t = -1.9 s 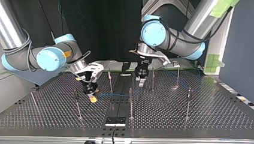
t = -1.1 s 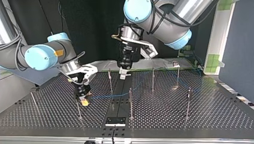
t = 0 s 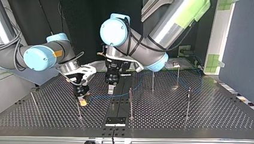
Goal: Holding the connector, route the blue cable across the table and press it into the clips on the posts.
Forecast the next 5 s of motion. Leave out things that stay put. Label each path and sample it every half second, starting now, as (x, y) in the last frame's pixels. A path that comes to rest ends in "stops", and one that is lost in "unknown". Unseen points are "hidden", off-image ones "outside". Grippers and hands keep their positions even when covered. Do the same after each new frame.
blue cable with connector: (151, 82) (151, 82) (151, 82) (151, 82) (151, 82) (152, 81) (152, 79) (152, 78) (152, 77) stops
robot's left gripper: (111, 90) (109, 95) (111, 103) (113, 104) (115, 102) (117, 92) (121, 82) (124, 74) (123, 73) (119, 70) (118, 69)
robot's right gripper: (86, 99) (86, 99) (86, 99) (86, 99) (87, 99) (90, 94) (93, 87) (95, 79) (97, 71) (98, 63) (96, 63)

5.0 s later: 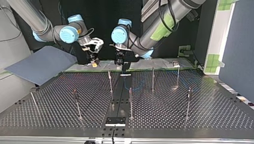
blue cable with connector: (151, 76) (150, 76) (149, 77) (149, 78) (147, 79) (146, 79) (145, 78) (145, 78) (144, 78) stops
robot's left gripper: (118, 69) (118, 72) (118, 75) (120, 78) (121, 86) (121, 85) (120, 79) (114, 70) (108, 64) (98, 62) (99, 64)
robot's right gripper: (96, 63) (94, 66) (90, 68) (90, 71) (86, 76) (83, 76) (83, 76) (83, 75) (81, 75) (79, 74) (78, 74)

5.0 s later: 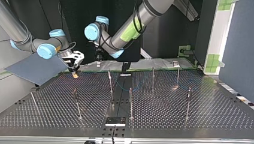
blue cable with connector: (142, 78) (142, 78) (142, 78) (142, 78) (142, 78) (140, 78) (137, 79) (135, 80) (134, 80) (133, 81) (132, 82)
robot's left gripper: (99, 64) (95, 71) (97, 74) (99, 74) (99, 73) (94, 75) (91, 78) (90, 80) (89, 82) (88, 87) (88, 95)
robot's right gripper: (78, 74) (77, 74) (78, 74) (78, 74) (78, 73) (73, 78) (66, 84) (63, 85) (58, 88) (58, 89) (57, 90)

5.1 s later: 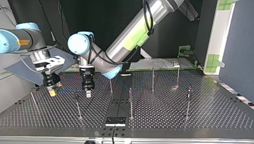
robot's left gripper: (89, 97) (91, 99) (89, 97) (90, 92) (82, 87) (81, 86) (91, 87) (99, 80) (101, 67) (109, 55) (119, 45)

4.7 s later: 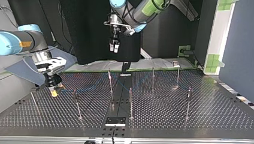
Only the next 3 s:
robot's left gripper: (114, 51) (123, 41) (125, 39) stops

